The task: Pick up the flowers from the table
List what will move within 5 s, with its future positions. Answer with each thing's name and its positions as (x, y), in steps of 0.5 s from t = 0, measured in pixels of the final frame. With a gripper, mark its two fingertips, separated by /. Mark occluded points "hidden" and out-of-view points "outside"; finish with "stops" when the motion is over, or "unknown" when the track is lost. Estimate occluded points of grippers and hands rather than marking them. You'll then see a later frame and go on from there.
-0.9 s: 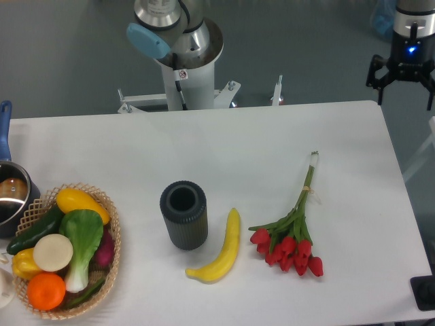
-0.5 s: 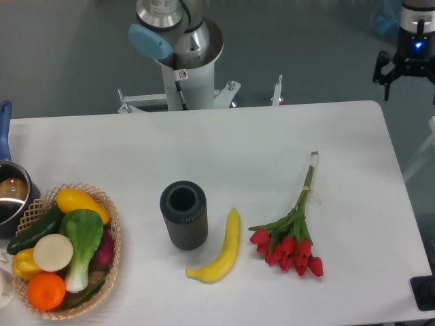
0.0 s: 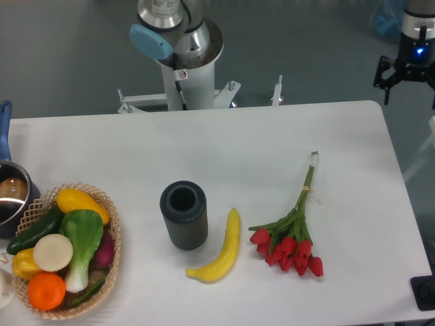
bunch of red tulips: (293, 232) (293, 232) (293, 232) (293, 232) (293, 232) (293, 232) (294, 233) (297, 233) (300, 234) (310, 233) (336, 225)
gripper: (433, 106)/(388, 102) (411, 135)/(369, 131) (379, 177)/(340, 169) (350, 198)/(314, 187) (334, 208)/(299, 196) (326, 215)/(293, 202) (320, 217)/(290, 205) (312, 217)/(294, 209) (309, 215)/(297, 211) (316, 213)/(306, 209) (340, 201)/(328, 197)

